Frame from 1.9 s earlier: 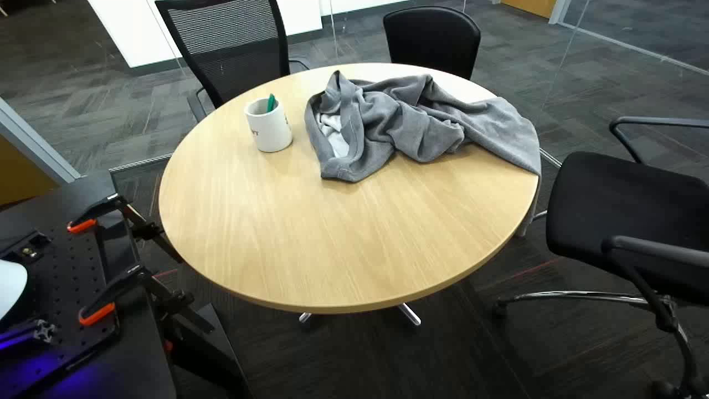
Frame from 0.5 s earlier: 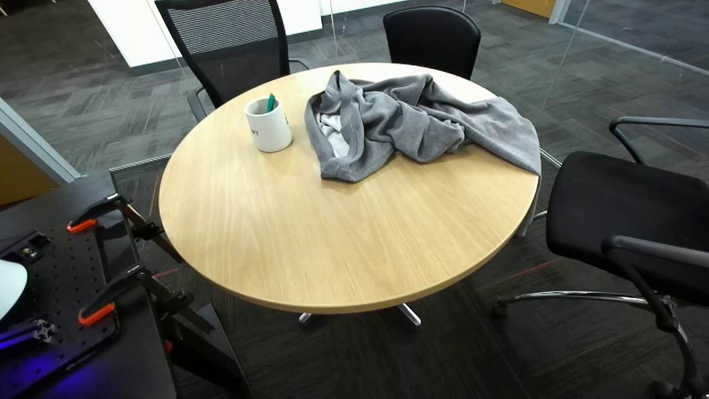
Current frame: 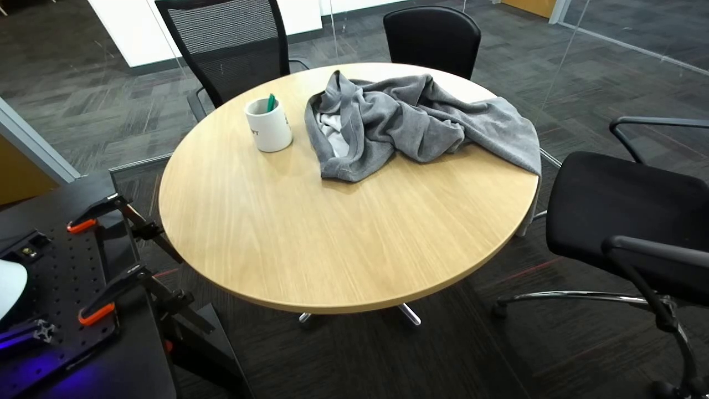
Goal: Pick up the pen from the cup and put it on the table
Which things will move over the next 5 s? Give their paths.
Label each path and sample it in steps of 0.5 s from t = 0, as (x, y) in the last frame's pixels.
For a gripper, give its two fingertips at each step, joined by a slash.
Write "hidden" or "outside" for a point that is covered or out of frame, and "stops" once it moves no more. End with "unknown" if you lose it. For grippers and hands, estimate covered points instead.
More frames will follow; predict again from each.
gripper: outside (188, 3)/outside (223, 40)/(197, 34) (251, 74)/(228, 70) (256, 84)/(233, 79) (256, 84)/(232, 80) (252, 90)/(235, 87) (262, 97)/(245, 94) (269, 104)/(255, 102) (268, 105)/(258, 103) (271, 108)/(261, 106)

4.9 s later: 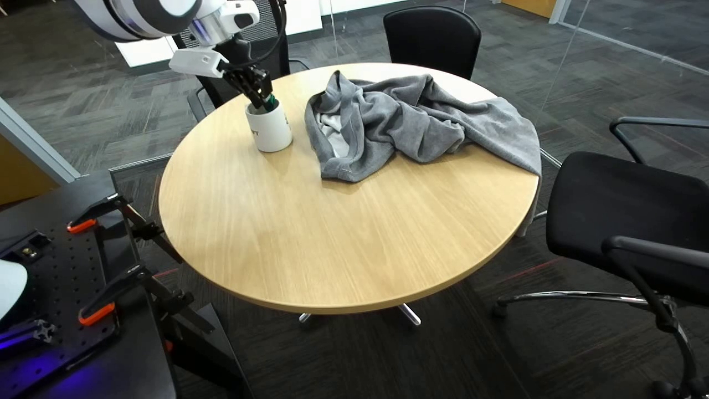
pen with green cap: (268, 117) (268, 117) (271, 117) (268, 108) (264, 99) (248, 81) (229, 67) (201, 70) (198, 73) (210, 88) (217, 98)
gripper: (270, 108)/(260, 106) (277, 110)/(266, 108) (278, 110)/(273, 109) (271, 106)/(267, 106) (269, 85)/(264, 85) (262, 59)/(258, 60) (231, 49)/(226, 50) (201, 54)/(196, 55) (203, 57)/(198, 57) (216, 74)/(210, 74) (223, 87)/(217, 87)

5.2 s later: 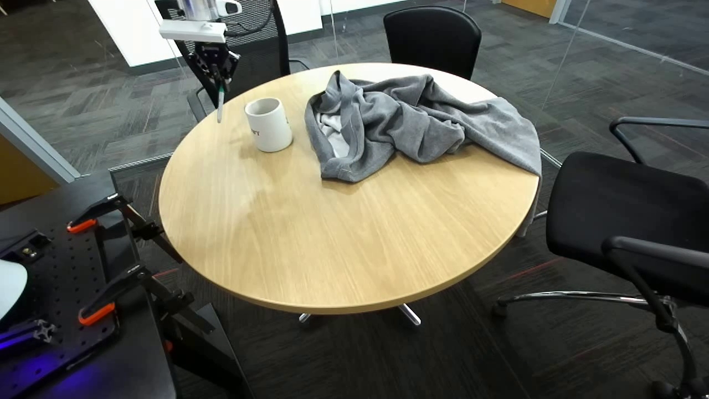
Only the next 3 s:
pen with green cap: (220, 102) (231, 112) (243, 118) stops
gripper: (227, 91)/(221, 90) (237, 103)/(232, 102) (244, 110)/(235, 109) (254, 98)/(229, 98) (256, 69)/(228, 72) (245, 46)/(217, 52) (237, 42)/(209, 50)

